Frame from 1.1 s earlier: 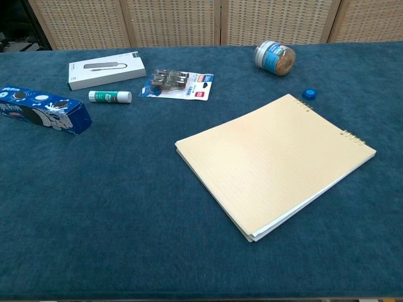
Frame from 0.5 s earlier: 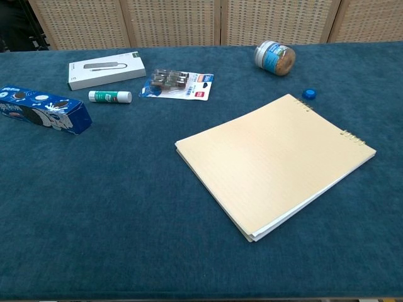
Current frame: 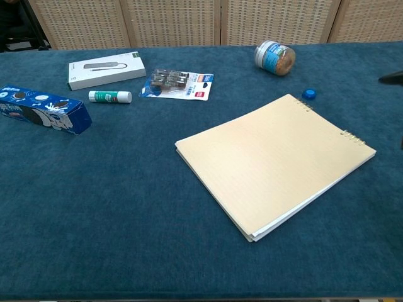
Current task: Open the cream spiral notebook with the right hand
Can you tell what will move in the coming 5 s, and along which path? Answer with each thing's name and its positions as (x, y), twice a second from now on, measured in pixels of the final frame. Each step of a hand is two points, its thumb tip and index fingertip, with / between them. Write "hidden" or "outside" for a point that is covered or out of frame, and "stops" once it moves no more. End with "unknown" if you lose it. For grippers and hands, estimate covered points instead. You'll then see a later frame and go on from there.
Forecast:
cream spiral notebook: (272, 160) (272, 160) (272, 160) (272, 160) (270, 159) (267, 155) (265, 151) (262, 153) (251, 164) (234, 183) (238, 163)
silver and black robot hand: (402, 189)/(402, 148) (365, 208)/(330, 170) (305, 221)/(275, 192) (273, 234)/(247, 209) (258, 225)/(237, 205) (245, 204)/(230, 191) (238, 180)/(226, 167) (232, 164)/(228, 155) (226, 183)/(225, 176) (207, 179)/(208, 173) (238, 103)/(239, 91)

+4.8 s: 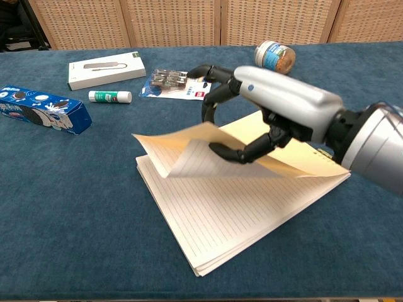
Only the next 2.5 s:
cream spiral notebook: (234, 180) (246, 138) (271, 139) (261, 164) (259, 169) (258, 172)
silver and black robot hand: (209, 145)/(209, 133) (281, 40)/(283, 28) (369, 28)/(372, 18) (396, 69)/(402, 62) outside outside

